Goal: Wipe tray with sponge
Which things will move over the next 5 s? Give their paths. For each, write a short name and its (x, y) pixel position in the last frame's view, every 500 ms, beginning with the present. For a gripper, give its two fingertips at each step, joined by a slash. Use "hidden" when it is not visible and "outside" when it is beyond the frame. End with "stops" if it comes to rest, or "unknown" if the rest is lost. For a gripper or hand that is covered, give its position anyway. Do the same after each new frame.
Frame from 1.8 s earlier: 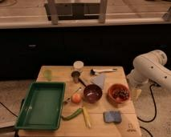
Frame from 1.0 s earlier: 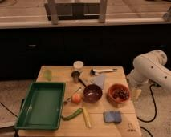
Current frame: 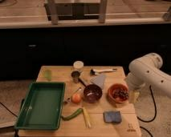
robot's right gripper: (130, 100)/(124, 81) (127, 104)/(121, 84) (124, 108)/(116, 88) (121, 113)/(113, 93) (119, 115)/(110, 96) (117, 118)/(109, 98) (117, 120)/(109, 100) (118, 122)/(110, 103) (119, 123)/(111, 104) (119, 124)/(111, 104) (119, 124)/(112, 105)

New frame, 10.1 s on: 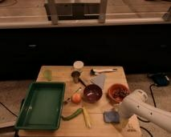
robot's right gripper: (120, 125)/(113, 105) (120, 125)/(113, 105) (120, 125)/(113, 105) (120, 125)/(113, 105) (120, 125)/(113, 106) (120, 125)/(113, 106) (120, 125)/(113, 106) (120, 125)/(113, 106) (119, 125)/(113, 106) (119, 125)/(112, 106) (118, 124)/(110, 106)

